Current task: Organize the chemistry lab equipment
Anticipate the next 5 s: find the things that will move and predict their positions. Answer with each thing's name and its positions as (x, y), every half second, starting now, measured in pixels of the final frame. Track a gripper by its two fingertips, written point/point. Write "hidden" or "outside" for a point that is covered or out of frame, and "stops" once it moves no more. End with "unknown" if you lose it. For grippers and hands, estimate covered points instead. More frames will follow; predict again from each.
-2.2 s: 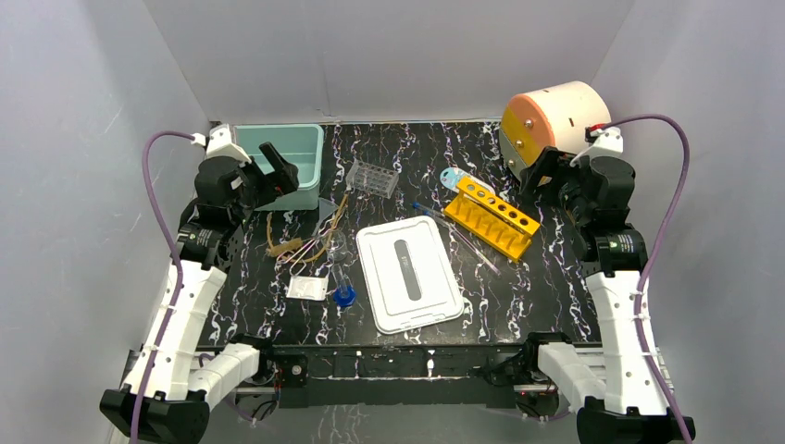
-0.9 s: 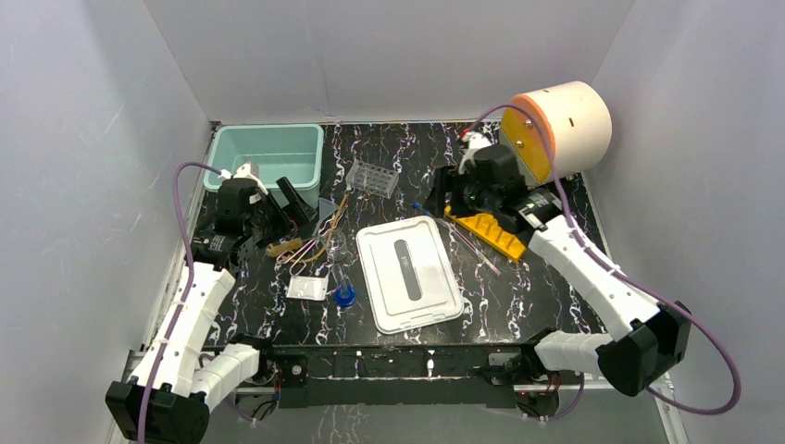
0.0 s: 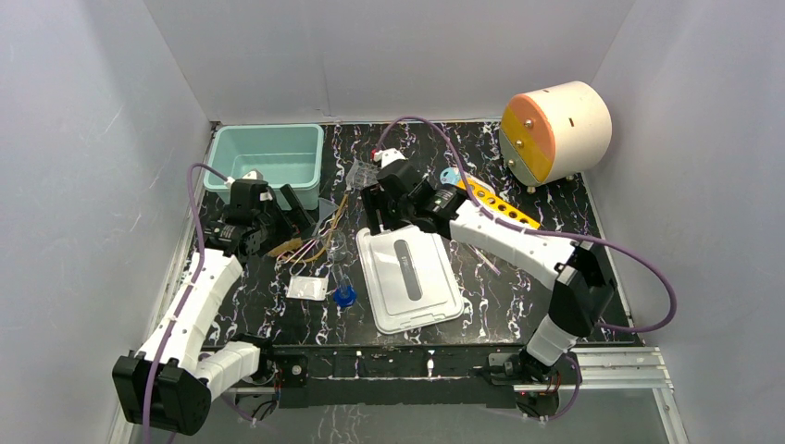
large clear glass test tube: (475, 250) (475, 250) (475, 250) (475, 250) (475, 250) (474, 251) (471, 257) (464, 255) (450, 249) (438, 236) (430, 226)
robot's left gripper: (281, 240)/(312, 220) (285, 239)/(316, 220) (288, 238)/(319, 219) (289, 231)/(319, 211) (290, 222)/(320, 203) (289, 220)/(319, 201) (288, 212)/(319, 194) (314, 198)/(341, 184) (378, 221)/(407, 215) (397, 229)/(426, 227) (416, 233)/(432, 232)
robot's right gripper: (369, 223)/(395, 214) (407, 205)/(429, 200) (452, 212)/(470, 209) (461, 241)/(480, 235) (457, 245)/(471, 237) (455, 250)/(464, 244) (458, 246)/(462, 244) (460, 242)/(465, 239) (441, 221)/(446, 220) (436, 200)/(440, 201) (430, 190)/(434, 192)

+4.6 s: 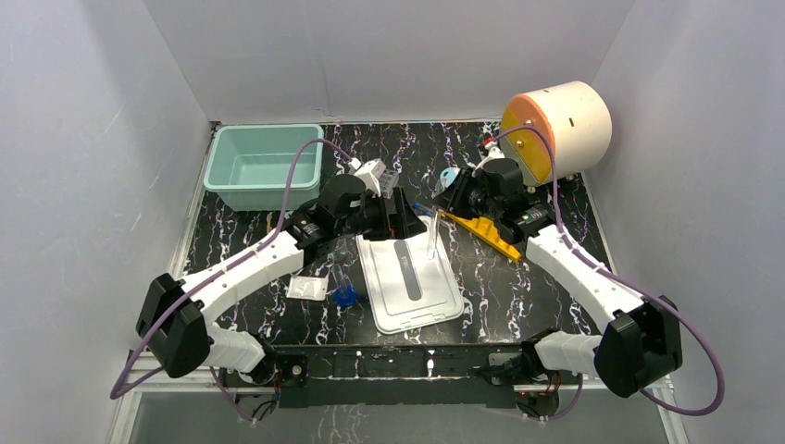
large clear glass test tube: (434, 232) (429, 224) (424, 216) (422, 215) (419, 215) (418, 213) (431, 191) (470, 171) (490, 164) (486, 165) (482, 169)
robot's left gripper: (397, 230)/(426, 228) (417, 233)/(432, 232) (428, 231)/(433, 231) (424, 234)/(428, 235) (418, 236)/(423, 238) (412, 238)/(416, 241) (398, 227)/(424, 243) (370, 176)/(403, 180) (367, 191)/(400, 190) (364, 184)/(397, 183) (349, 178)/(383, 170)
robot's right gripper: (435, 200)/(440, 201) (430, 190)/(433, 192) (427, 190)/(431, 193) (424, 180)/(442, 190) (424, 189)/(435, 197) (424, 191)/(428, 195) (428, 185)/(431, 188) (475, 129)/(481, 130) (501, 136)/(508, 136) (494, 136)/(501, 136) (487, 139)/(493, 138)

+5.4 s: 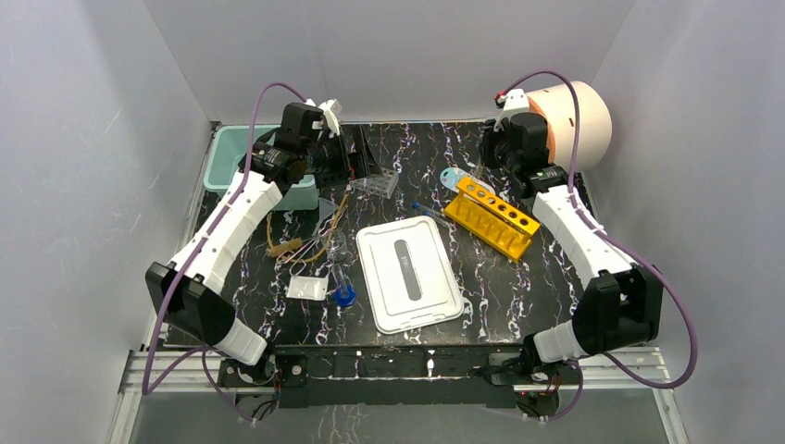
large clear glass test tube: (480, 172) (476, 181) (475, 186) (477, 191) (483, 195) (483, 193) hidden hidden hidden hidden hidden
robot's left gripper: (349, 181)/(382, 172) (349, 183)/(381, 175) (348, 184)/(381, 176) (347, 184)/(381, 177) (347, 184)/(380, 177) (347, 184)/(380, 177) (337, 187)/(371, 178) (326, 192)/(361, 181) (322, 195)/(357, 183) (315, 195)/(352, 185) (313, 196)/(350, 186)
robot's right gripper: (481, 146)/(487, 145) (474, 158)/(480, 157) (474, 166)/(480, 165) (479, 166)/(485, 165) (488, 171)/(499, 170) (486, 156)/(516, 154) (473, 157)/(502, 152) (429, 181)/(453, 172) (420, 209)/(432, 203) (415, 206)/(426, 201) (421, 204)/(425, 201)

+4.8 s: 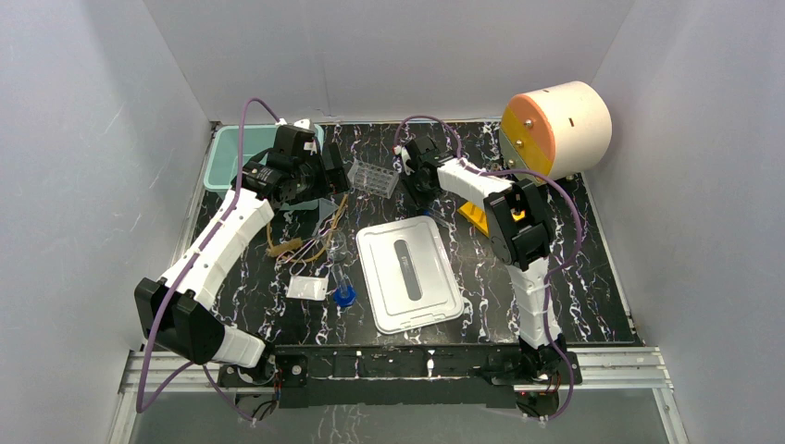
small blue-capped tube: (428, 211) (428, 205) (422, 185) (406, 169) (397, 164) (397, 165) (398, 165) (399, 164) (400, 159) (403, 148) (397, 153)
robot's left gripper: (314, 194)/(350, 184) (313, 196)/(350, 186) (321, 190)/(357, 178) (344, 186)/(374, 173) (382, 172)/(398, 162) (399, 173)/(402, 172) (399, 174)/(402, 174) (399, 179)/(402, 180) (396, 179)/(400, 181) (367, 168)/(396, 172) (321, 165)/(356, 159)
robot's right gripper: (418, 207)/(426, 202) (422, 200)/(424, 198) (422, 191)/(425, 189) (399, 153)/(402, 152) (392, 148)/(394, 149) (391, 148)/(394, 150) (395, 145)/(408, 151) (394, 150)/(401, 154) (395, 154)/(397, 155) (405, 137)/(408, 138) (401, 131)/(404, 131)

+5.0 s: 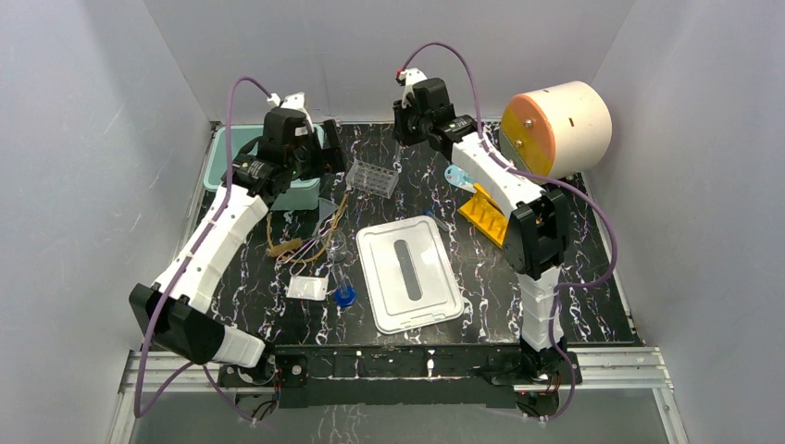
small blue-capped tube: (397, 153) (391, 158) (388, 159) (385, 164) stops
robot's left gripper: (310, 166)/(347, 158) (306, 182)/(342, 172) (297, 198)/(333, 188) (296, 204)/(332, 194) (297, 205)/(333, 195) (298, 207)/(334, 197) (298, 209)/(334, 199) (298, 210)/(334, 201) (298, 210)/(334, 201) (298, 209)/(335, 199) (307, 193)/(342, 180)
robot's right gripper: (396, 134)/(399, 133) (387, 140)/(389, 139) (383, 142)/(386, 141) (379, 151)/(382, 150) (382, 153)/(385, 152) (384, 153)/(387, 152) (384, 154)/(387, 153) (382, 158)/(385, 157) (375, 162)/(388, 157) (372, 158)/(394, 152) (415, 160)/(427, 157)

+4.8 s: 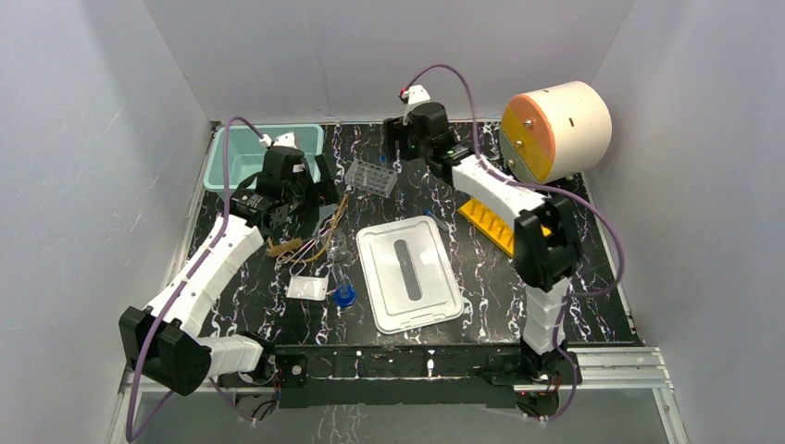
small blue-capped tube: (440, 221) (440, 221) (440, 221) (440, 221) (439, 219) (437, 214) (434, 202) (426, 183) (417, 167) (415, 167) (410, 171)
robot's left gripper: (301, 202)/(338, 191) (311, 186)/(345, 174) (315, 181)/(349, 169) (318, 183)/(352, 172) (318, 183)/(352, 172) (318, 184)/(352, 172) (333, 184)/(366, 175) (384, 191)/(410, 182) (405, 181)/(423, 171) (414, 182)/(418, 180) (415, 187)/(417, 186)
robot's right gripper: (385, 147)/(408, 141) (433, 201)/(443, 197) (443, 225)/(452, 222) (444, 230)/(452, 227) (439, 218)/(446, 215) (436, 209)/(439, 208) (433, 200)/(436, 199) (418, 159)/(421, 159) (414, 157)/(416, 158) (410, 157)/(412, 158) (406, 156)/(421, 165)

